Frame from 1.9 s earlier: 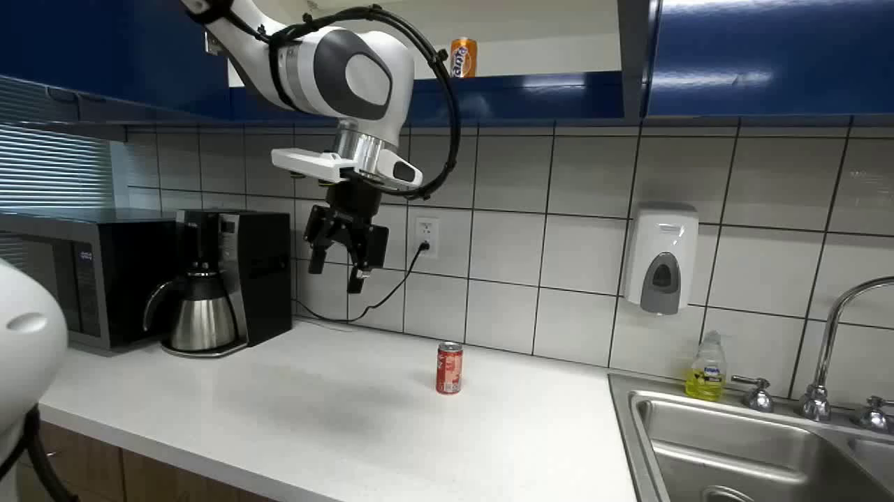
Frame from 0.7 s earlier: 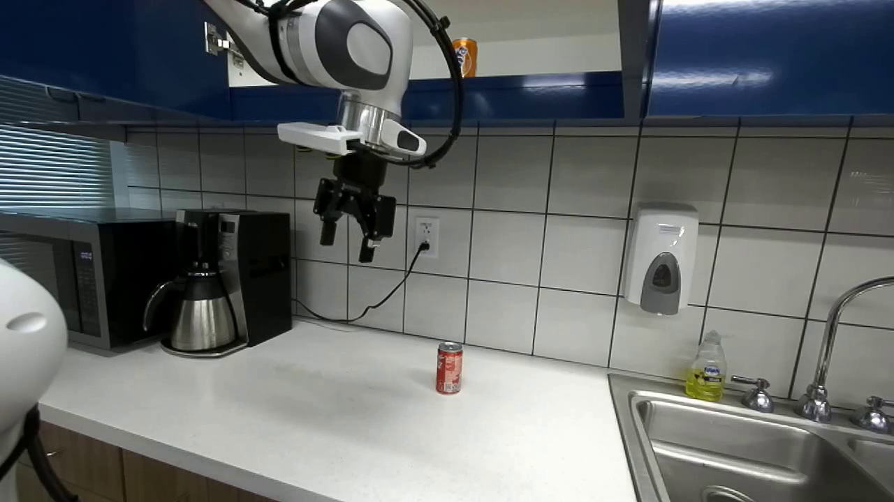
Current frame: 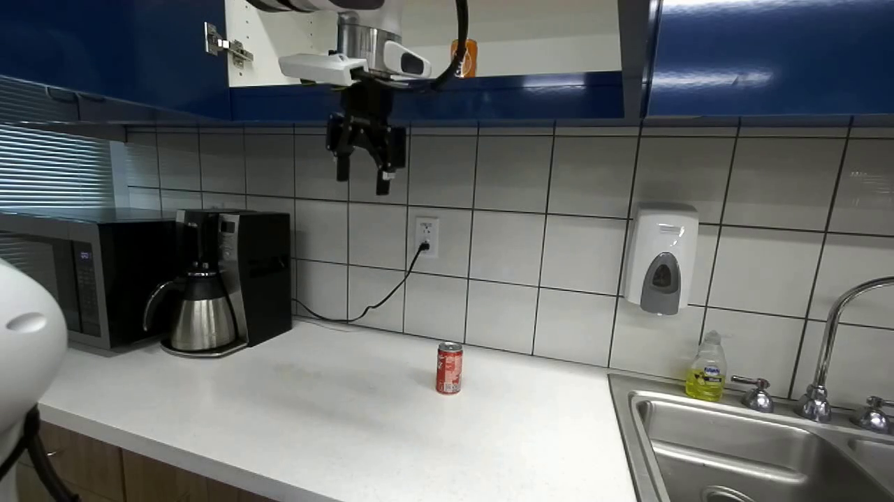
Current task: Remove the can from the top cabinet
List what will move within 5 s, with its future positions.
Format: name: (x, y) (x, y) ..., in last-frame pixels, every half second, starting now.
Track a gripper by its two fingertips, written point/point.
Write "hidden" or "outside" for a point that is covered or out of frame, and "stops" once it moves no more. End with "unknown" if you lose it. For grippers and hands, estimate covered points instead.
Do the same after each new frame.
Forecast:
gripper: (383, 195)/(345, 184) (390, 151)/(351, 141) (392, 111)/(353, 102) (390, 85)/(351, 77) (398, 67)/(361, 59) (419, 68)/(384, 60) (435, 62)/(402, 54) (447, 64)/(416, 57) (454, 65)/(424, 57) (461, 69)/(431, 61) (467, 76)/(438, 68)

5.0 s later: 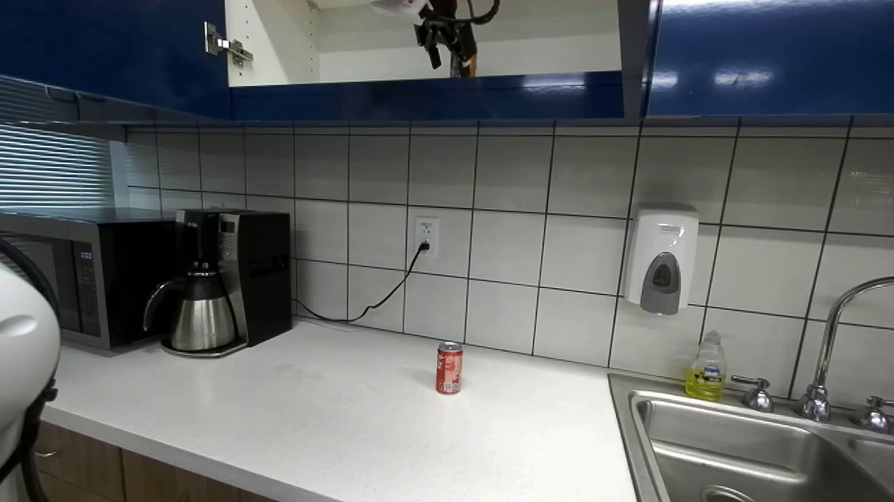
orange Fanta can: (462, 61) (462, 61) (462, 61) (462, 61) (463, 61) (464, 61) (458, 61) (437, 61) (415, 58) (395, 52) (374, 46)
gripper: (467, 76)/(438, 68) (470, 78)/(442, 71) (475, 76)/(447, 71) (477, 76)/(450, 71) (478, 72)/(459, 69) (480, 72)/(461, 69) (474, 70)/(455, 68) (454, 67)/(435, 65) (430, 53)/(411, 51) (410, 41)/(389, 39) (393, 41)/(371, 39)

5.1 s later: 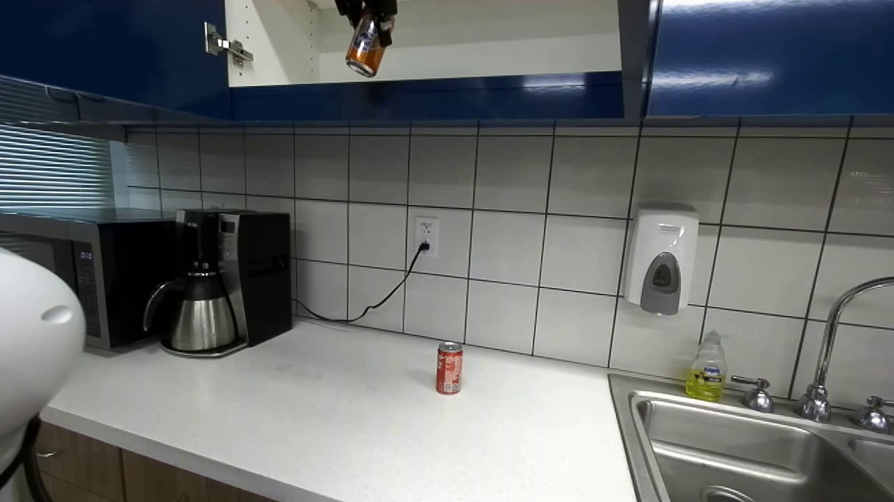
orange Fanta can: (369, 45) (358, 75) (347, 104) (339, 137) (333, 167) (328, 215) (341, 277) (362, 332) (379, 368) (389, 378) (394, 375)
gripper: (388, 45)/(366, 43) (377, 77)/(354, 75) (368, 107)/(344, 104) (362, 140)/(338, 135) (357, 170)/(332, 165) (350, 215)/(326, 208) (361, 281)/(337, 273) (381, 340)/(358, 330) (396, 373)/(375, 363) (405, 380)/(384, 372) (410, 375)/(388, 368)

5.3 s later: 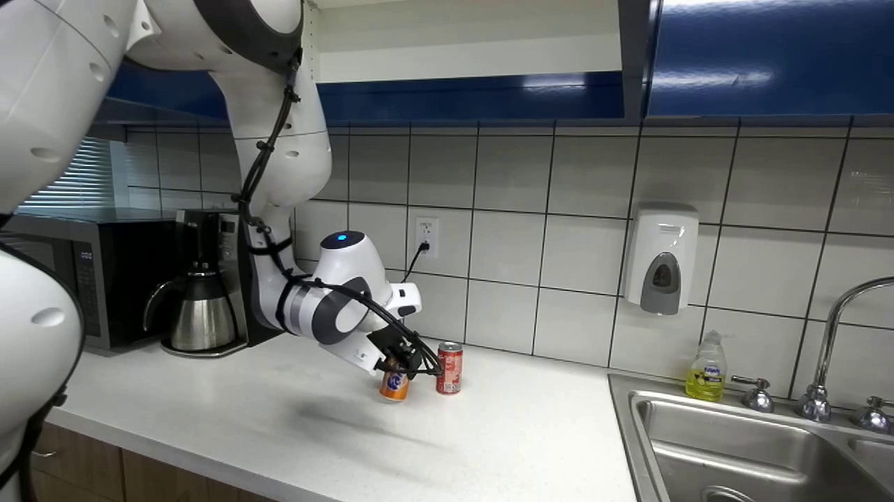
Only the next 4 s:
gripper: (411, 374)/(391, 367) (414, 370)/(393, 362) (416, 367)/(396, 360) (416, 373)/(395, 366) (418, 379)/(390, 369) (420, 392)/(388, 380) (420, 396)/(387, 382) (404, 386)/(367, 370) (390, 349)/(347, 335)

